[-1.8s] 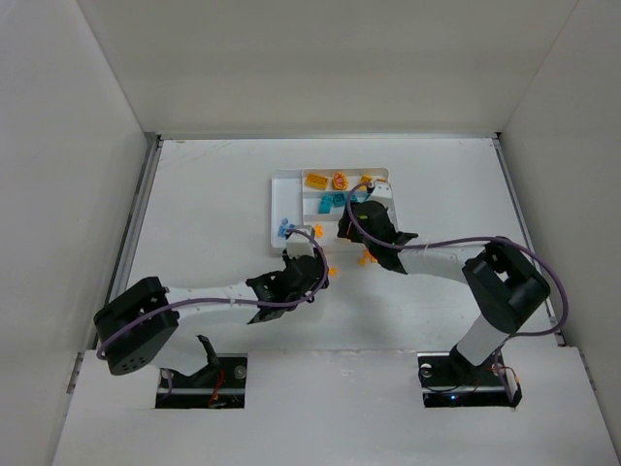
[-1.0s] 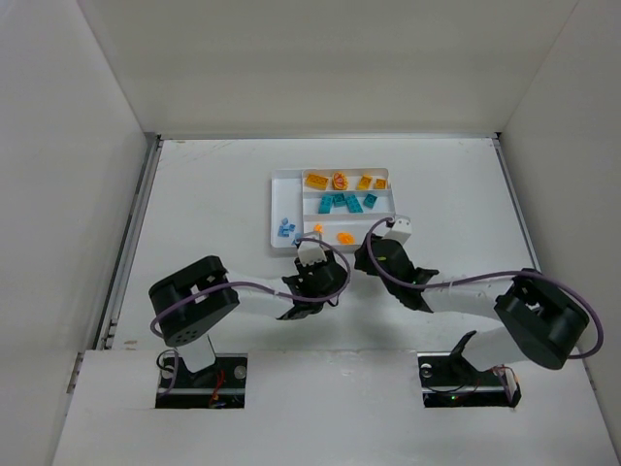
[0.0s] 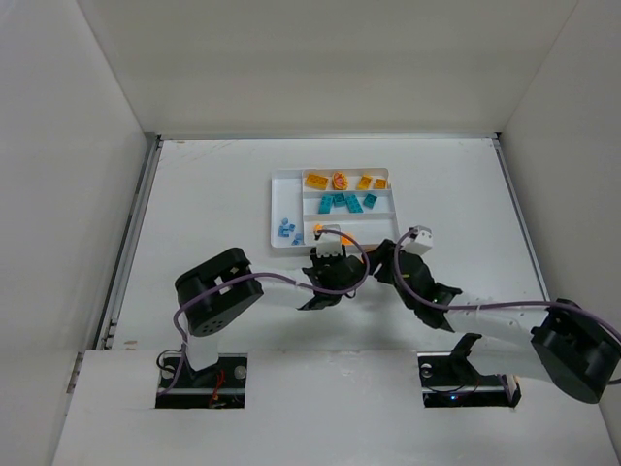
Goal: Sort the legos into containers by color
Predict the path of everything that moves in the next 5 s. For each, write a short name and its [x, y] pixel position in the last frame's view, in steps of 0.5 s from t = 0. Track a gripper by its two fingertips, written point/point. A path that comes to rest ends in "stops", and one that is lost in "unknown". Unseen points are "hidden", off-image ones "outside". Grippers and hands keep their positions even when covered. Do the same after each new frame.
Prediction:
flat orange lego: [363, 258] [363, 258] [363, 258] hidden [333, 269] stops
oblong orange lego: hidden hidden hidden hidden hidden hidden hidden [343, 287] [343, 287] [342, 287] [351, 277]
tiny orange lego: hidden [361, 262] [361, 262] hidden hidden hidden hidden [340, 286] stops
robot's left gripper: [328, 265]/[339, 264] [329, 269]/[335, 269] [317, 276]/[323, 277] [306, 267]/[312, 267] [302, 262]/[308, 262] [302, 257]/[308, 257] [304, 238]/[310, 237] [316, 228]/[322, 227] [325, 228]/[331, 227] [310, 231]/[322, 230] [313, 266]/[327, 267]
robot's right gripper: [363, 254]/[380, 259] [375, 261]/[391, 268] [372, 252]/[386, 257] [357, 262]/[364, 263] [352, 277]/[368, 281] [352, 284]/[370, 287] [349, 288]/[363, 289] [349, 288]/[366, 285] [345, 291]/[362, 286] [347, 291]/[352, 290] [353, 285]/[357, 284]

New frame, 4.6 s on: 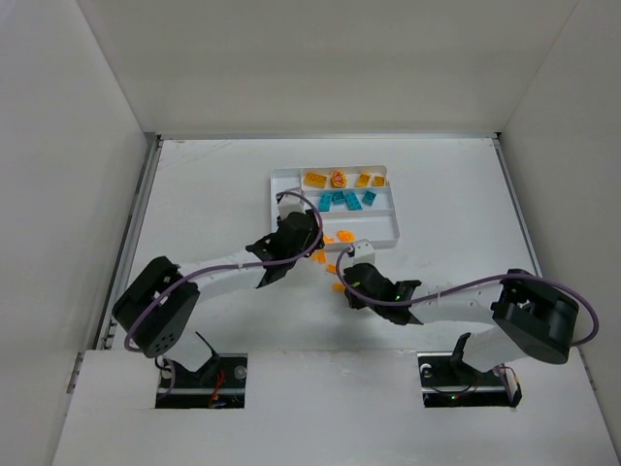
flat orange lego: [333, 269] [333, 269] hidden hidden [333, 269] hidden hidden [343, 260] hidden hidden hidden
oblong orange lego: [342, 287] [353, 275] hidden hidden hidden [367, 236] hidden [367, 236] hidden hidden [367, 236]
tiny orange lego: [335, 286] [335, 286] hidden hidden hidden hidden hidden [331, 228] stops
robot's left gripper: [309, 234]/[321, 232] [315, 268]/[329, 270] [324, 283]/[339, 286] [331, 283]/[342, 286] [327, 271]/[332, 271] [307, 238]/[313, 238] [320, 230]/[325, 230] [321, 230]/[333, 229] [306, 251]/[316, 250] [294, 270]/[303, 270] [293, 273]/[302, 272]
robot's right gripper: [347, 292]/[351, 290] [355, 279]/[359, 279] [360, 233]/[365, 233] [358, 235]/[372, 235] [343, 267]/[357, 265] [327, 270]/[341, 267] [327, 271]/[331, 269] [346, 268]/[350, 268] [347, 230]/[354, 230] [325, 257]/[337, 255] [320, 262]/[330, 260]

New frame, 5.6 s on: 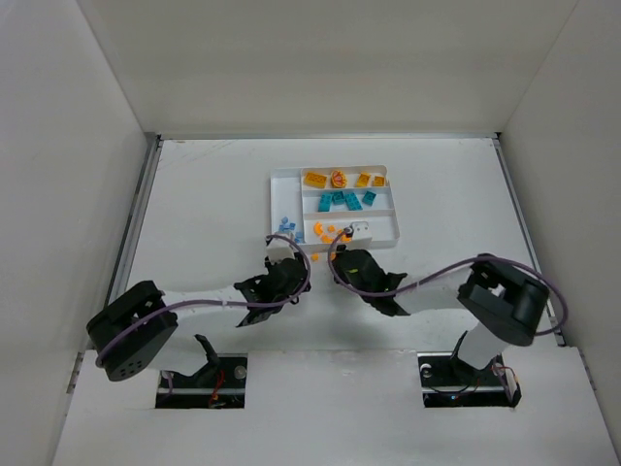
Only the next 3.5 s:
rectangular orange lego: [332, 256] hidden hidden [356, 225] stops
tiny orange lego: [314, 256] hidden hidden hidden hidden hidden [310, 240] [310, 240]
robot's left gripper: [294, 273]/[307, 272] [310, 260]/[320, 260] [313, 257]/[322, 256] [314, 258]/[320, 258] [322, 222]/[329, 222] [287, 234]/[318, 231] [225, 260]/[256, 243] [217, 282]/[247, 263]
robot's right gripper: [332, 262]/[336, 261] [352, 223]/[367, 224] [356, 237]/[371, 237] [357, 240]/[372, 240] [367, 248]/[381, 250] [373, 255]/[387, 257] [390, 259]/[394, 260] [392, 257]/[413, 266]

